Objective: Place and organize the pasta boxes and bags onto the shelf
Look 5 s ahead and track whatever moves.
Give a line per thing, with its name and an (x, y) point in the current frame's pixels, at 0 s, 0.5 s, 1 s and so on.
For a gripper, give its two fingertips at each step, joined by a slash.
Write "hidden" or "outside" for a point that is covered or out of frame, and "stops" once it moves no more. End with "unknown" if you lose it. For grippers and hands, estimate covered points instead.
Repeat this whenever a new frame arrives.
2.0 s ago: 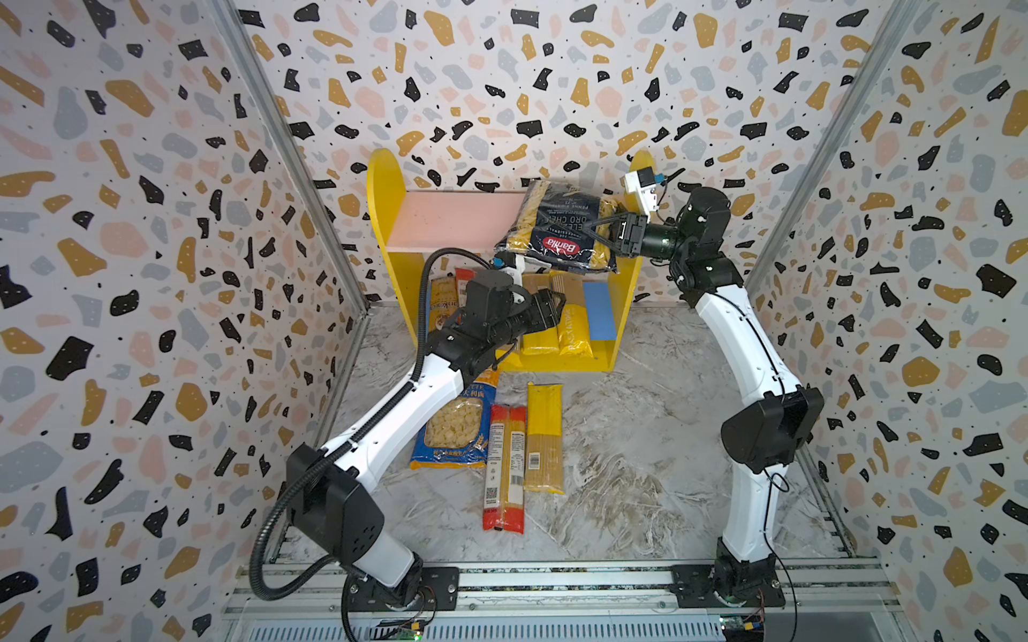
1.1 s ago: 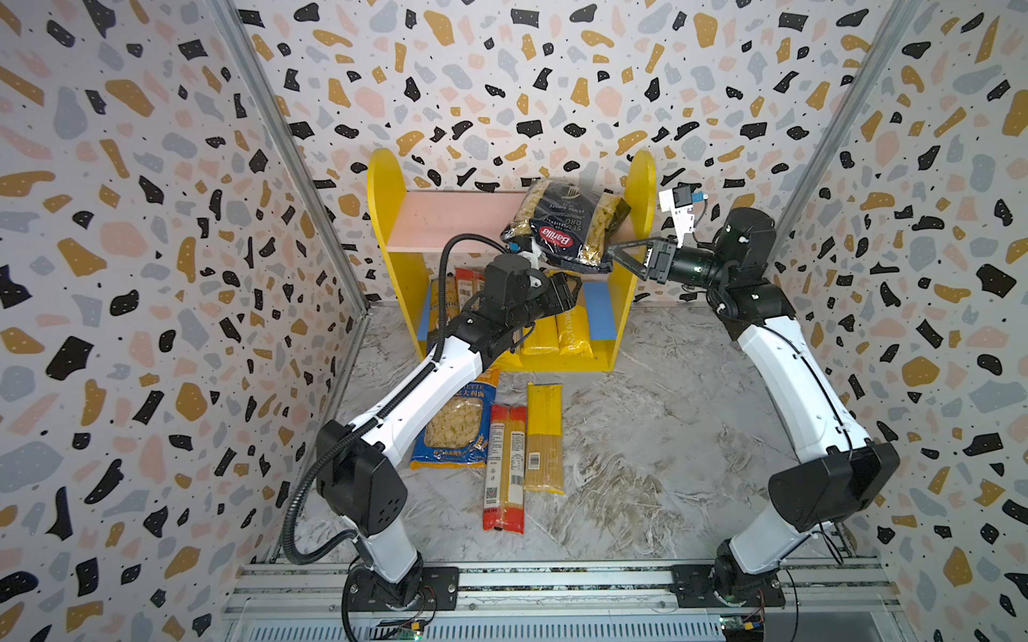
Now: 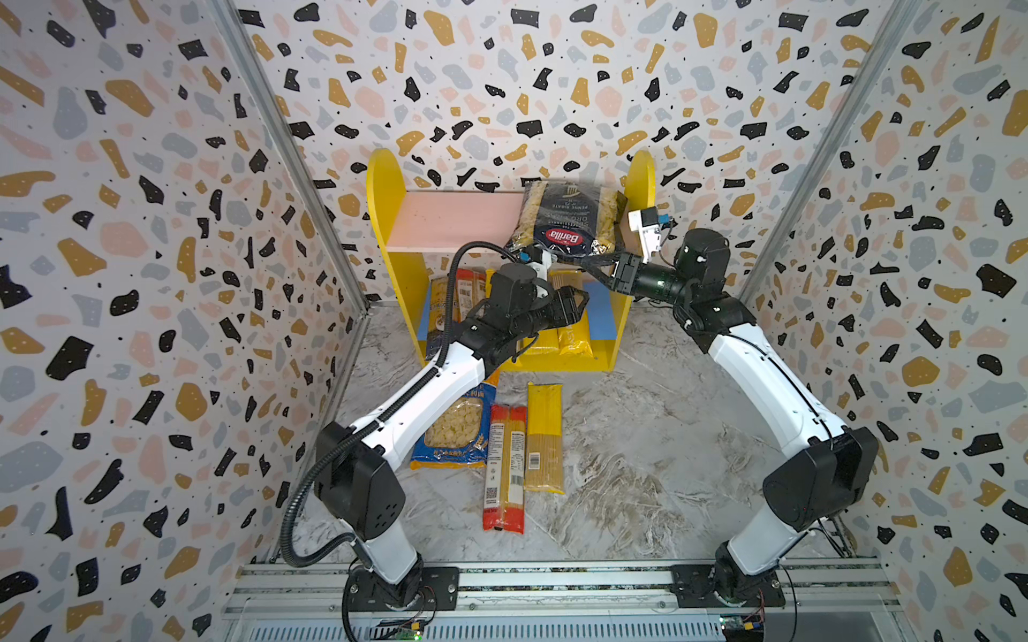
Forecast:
red spaghetti pack: (504, 467) (504, 467) (504, 467) (504, 467) (504, 467) (504, 467) (504, 467) (504, 467) (504, 467) (521, 463) (538, 458)
yellow spaghetti pack: (545, 438) (545, 438) (545, 438) (545, 438) (545, 438) (545, 438) (545, 438) (545, 438) (545, 438) (555, 436) (566, 433)
robot's left gripper: (568, 301)/(592, 297) (548, 325)/(573, 322) (535, 336)/(560, 334) (525, 351)/(550, 348) (497, 360)/(535, 355) (465, 420)/(504, 413) (459, 467)/(489, 456) (486, 482)/(514, 474) (485, 476)/(516, 468) (519, 468)/(548, 465) (540, 465)/(573, 463)
robot's right gripper: (583, 260)/(591, 263) (592, 245)/(597, 247) (599, 234)/(604, 237) (599, 262)/(612, 269) (609, 281)/(626, 286) (611, 361)/(632, 359) (583, 442)/(609, 432) (588, 443)/(615, 432) (589, 442)/(616, 431) (598, 437)/(626, 427) (605, 436)/(632, 426)

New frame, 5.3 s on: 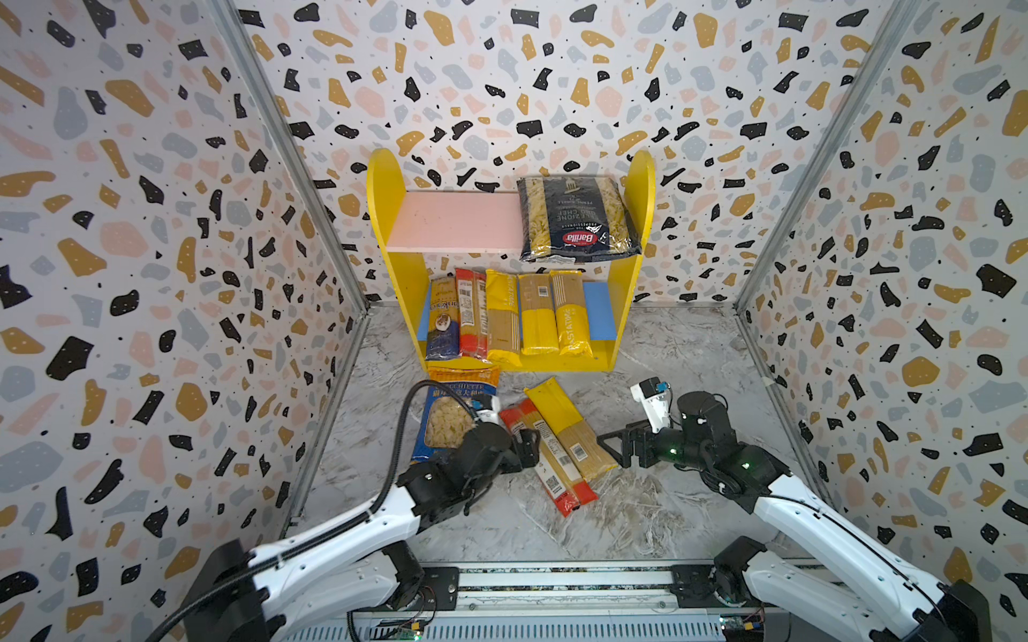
blue and orange pasta bag: (456, 421) (456, 421) (456, 421) (456, 421) (456, 421) (458, 421) (477, 441) (483, 457) stops
robot's left gripper: (499, 440)/(538, 433) (407, 443)/(441, 419) (393, 449)/(422, 419) (406, 453)/(427, 427) (414, 450)/(430, 430) (418, 449)/(433, 430) (416, 455)/(439, 429) (442, 469)/(460, 443) (455, 478)/(468, 452) (460, 471)/(469, 446) (463, 482)/(475, 457)
robot's right gripper: (597, 441)/(625, 430) (521, 452)/(548, 438) (480, 437)/(507, 428) (467, 436)/(495, 429) (465, 436)/(487, 432) (475, 438)/(477, 438) (505, 451)/(505, 451) (509, 462)/(509, 462) (505, 464)/(505, 465) (504, 459)/(505, 460) (509, 443)/(509, 444)

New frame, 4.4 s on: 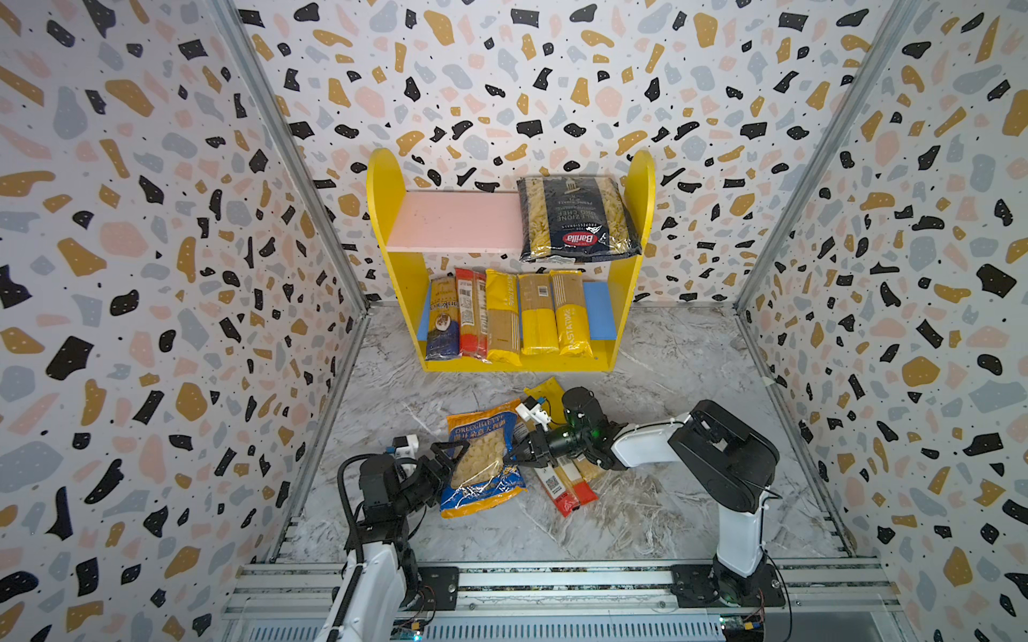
blue and orange pasta bag: (480, 459) (484, 455) (487, 453) (486, 455) (482, 462) (479, 467) (479, 471) (479, 474) (480, 477) (475, 461) (467, 433)
robot's left gripper: (459, 470)/(468, 445) (463, 483)/(475, 458) (463, 466)/(471, 442) (467, 473)/(474, 449) (467, 481)/(476, 457) (468, 482)/(478, 458) (473, 478)/(477, 469) (474, 473)/(476, 470) (474, 475)/(476, 471) (469, 466)/(472, 463) (458, 429)/(460, 426)
robot's right gripper: (503, 462)/(503, 463) (509, 443)/(509, 444) (508, 444)/(508, 444) (502, 449)/(502, 450) (489, 476)/(489, 477) (483, 473)/(483, 473) (479, 475)/(479, 476) (494, 482)/(497, 485) (531, 472)/(541, 475) (544, 468)/(554, 470) (550, 464)/(560, 467)

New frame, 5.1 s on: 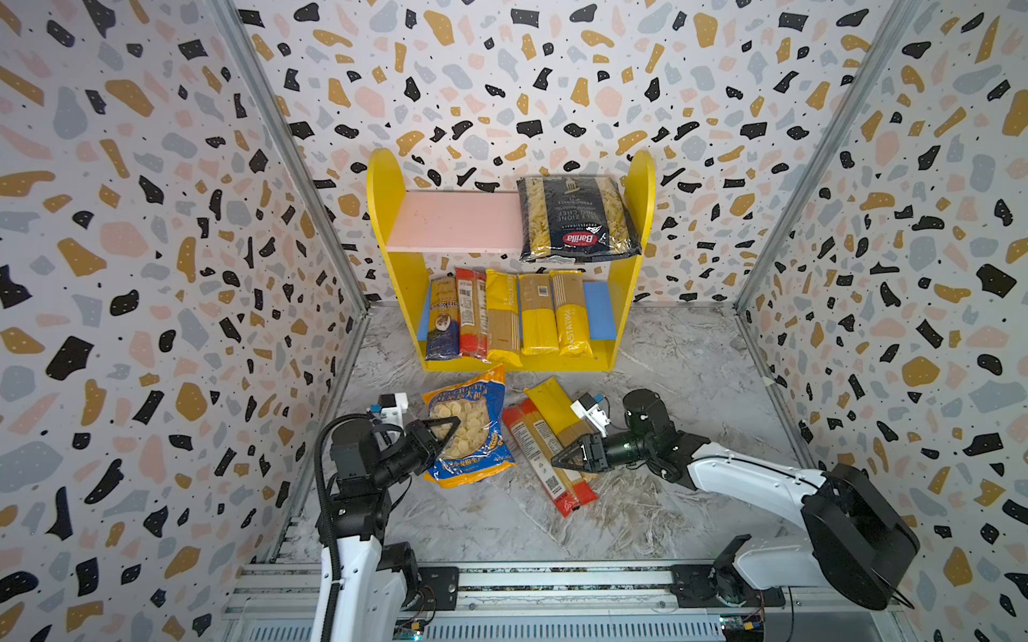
blue and orange pasta bag: (466, 427) (455, 398) (443, 355) (455, 305) (466, 255) (477, 205) (477, 210) (473, 214) stops
robot's left gripper: (456, 424)/(458, 420) (445, 393)/(447, 390) (431, 351)/(433, 347) (447, 300)/(450, 296) (461, 243)/(464, 239) (470, 195)/(473, 190) (477, 197)/(479, 192) (457, 201)/(459, 196) (449, 202)/(460, 174) (427, 220)/(443, 192) (413, 292)/(434, 268)
robot's right gripper: (552, 463)/(561, 465) (562, 465)/(570, 461) (572, 471)/(579, 464) (573, 466)/(580, 461) (582, 446)/(587, 443) (587, 425)/(592, 424) (587, 415)/(594, 416) (587, 414)/(593, 415) (587, 414)/(594, 415) (590, 417)/(603, 416) (599, 421)/(622, 416)

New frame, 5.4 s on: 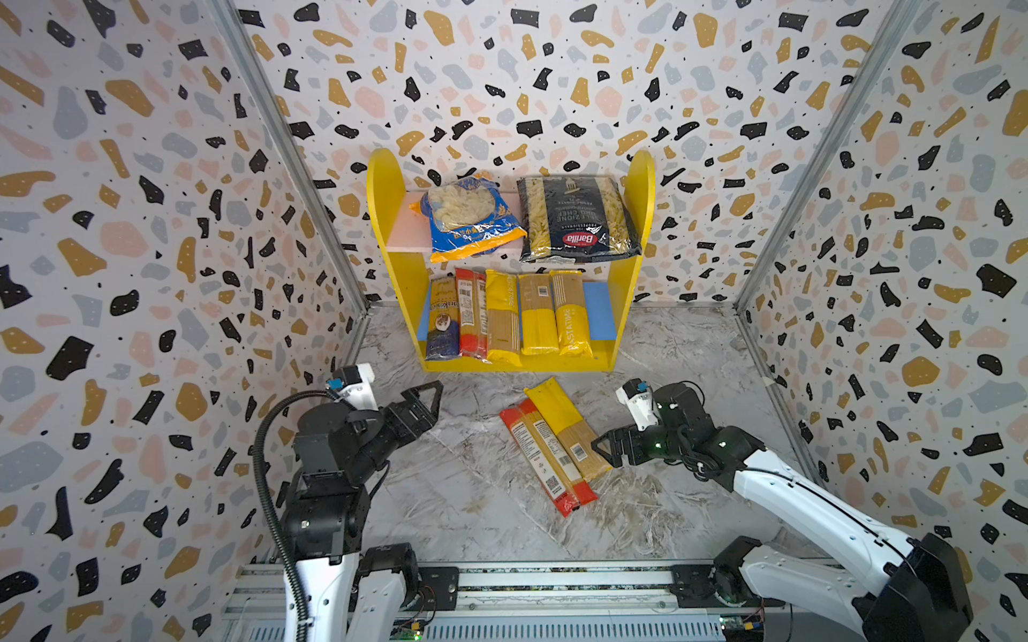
yellow spaghetti pack: (572, 432) (572, 432) (572, 432) (572, 432) (572, 431) (572, 428) (577, 431) (579, 432) (576, 426) (571, 417) (572, 401)
robot's left gripper: (408, 401)/(439, 383) (429, 443)/(461, 425) (473, 442)/(514, 439) (481, 437)/(524, 437) (475, 435)/(518, 435) (470, 435)/(514, 434) stops
robot's right gripper: (593, 445)/(623, 436) (592, 458)/(625, 449) (588, 460)/(621, 450) (572, 458)/(606, 444) (564, 449)/(597, 434) (577, 441)/(588, 436) (589, 449)/(600, 447) (582, 446)/(591, 446) (577, 438)/(586, 439) (571, 426)/(580, 427) (570, 411)/(579, 414)

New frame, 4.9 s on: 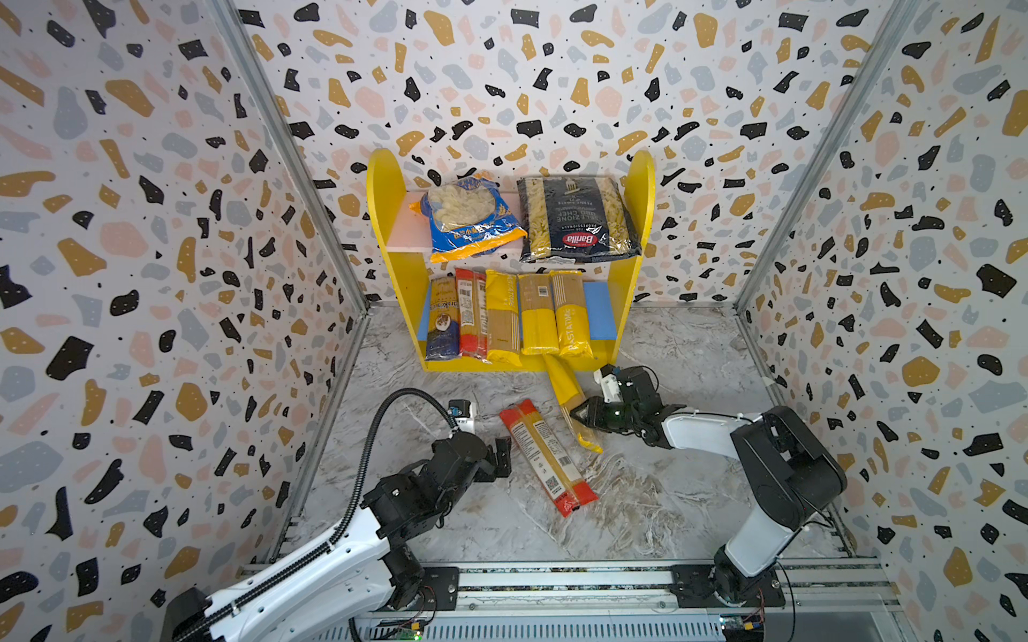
yellow spaghetti pack: (572, 403) (572, 393) (567, 384) (559, 372) (552, 371) (542, 372) stops
robot's right gripper: (570, 413)/(579, 416) (569, 398)/(576, 401) (563, 388)/(570, 392) (556, 373)/(563, 376) (550, 373)/(558, 378) (545, 370)/(560, 377) (538, 384)/(564, 386) (550, 392)/(576, 393) (557, 397)/(583, 396) (549, 425)/(578, 419) (542, 420)/(571, 412)

